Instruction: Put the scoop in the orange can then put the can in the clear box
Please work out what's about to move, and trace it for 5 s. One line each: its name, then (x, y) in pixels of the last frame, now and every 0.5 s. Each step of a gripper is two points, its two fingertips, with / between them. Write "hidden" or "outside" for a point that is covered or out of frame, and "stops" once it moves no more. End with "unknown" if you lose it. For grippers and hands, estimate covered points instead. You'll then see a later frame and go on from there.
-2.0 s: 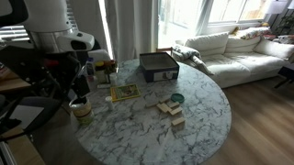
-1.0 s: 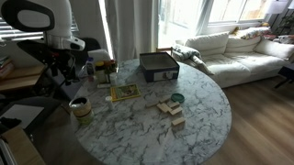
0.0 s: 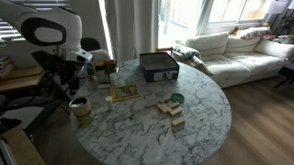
orange can: (80, 107) (80, 107) (80, 107) (81, 108) (81, 105) (78, 89) (83, 86) (92, 91) (94, 96) stops
gripper: (73, 95)/(64, 86) (80, 99)/(73, 90) (80, 102)/(77, 95) (79, 102)/(78, 100) (80, 101)/(79, 100) (75, 83)/(74, 82) (77, 77)/(76, 76) (86, 89)/(85, 89) (89, 92)/(87, 91) (91, 87)/(83, 84) (85, 89)/(74, 83)

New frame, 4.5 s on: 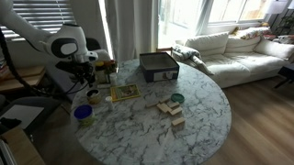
gripper: (91, 87)/(83, 84) (85, 89)/(74, 83) (82, 95)/(75, 87) (82, 96)/(80, 87) (82, 97)/(82, 91) (81, 96)/(81, 91) (81, 97)/(82, 88) (85, 96)/(85, 92) (86, 94)/(86, 93) (84, 87)/(83, 86) (85, 80)/(85, 80)

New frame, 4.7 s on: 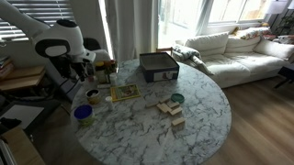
gripper: (83, 81)/(82, 81) (86, 82)/(85, 81) (88, 81)/(87, 81) (94, 83)/(94, 83) (94, 84)/(94, 83) (95, 86)/(95, 86) (95, 88)/(95, 87) (96, 89)/(96, 88) (98, 87)/(98, 86) (97, 88)/(97, 87) (96, 91)/(96, 90)

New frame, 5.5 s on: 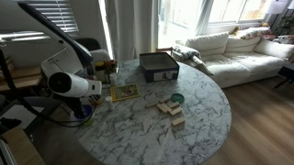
gripper: (97, 95)/(92, 90) (101, 93)/(91, 84) (103, 94)/(93, 85) (103, 99)/(94, 89) (101, 105)/(93, 94) (102, 104)/(94, 94) (102, 105)/(96, 98) (102, 104)/(97, 97) (101, 104)/(97, 98) (100, 102)/(97, 98) (99, 103)/(96, 98)

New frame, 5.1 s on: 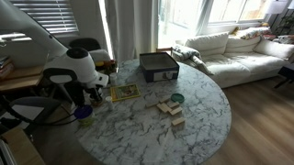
orange can: (96, 99) (97, 94) (97, 89) (97, 82) (83, 58) (81, 58) (83, 61) (86, 64) (89, 69) (90, 74) (91, 77)
gripper: (99, 103)/(96, 98) (98, 101)/(97, 100) (100, 98)/(99, 97) (100, 83)/(98, 82) (87, 56)/(85, 56) (84, 55)/(83, 55) (84, 55)/(83, 55) (89, 61)/(87, 61) (93, 64)/(91, 64) (94, 68)/(93, 68) (94, 72)/(92, 72)

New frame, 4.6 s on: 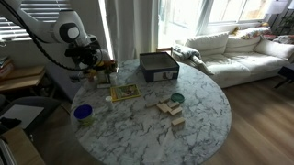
orange can: (90, 75) (91, 78) (92, 80) (92, 81) stops
gripper: (94, 69)/(93, 69) (94, 73)/(92, 73) (94, 75)/(93, 75) (95, 77)/(93, 77) (95, 78)/(94, 78) (95, 80)/(94, 79) (96, 80)/(94, 80) (96, 79)/(95, 79) (98, 78)/(95, 78) (100, 76)/(97, 76) (102, 71)/(96, 70)

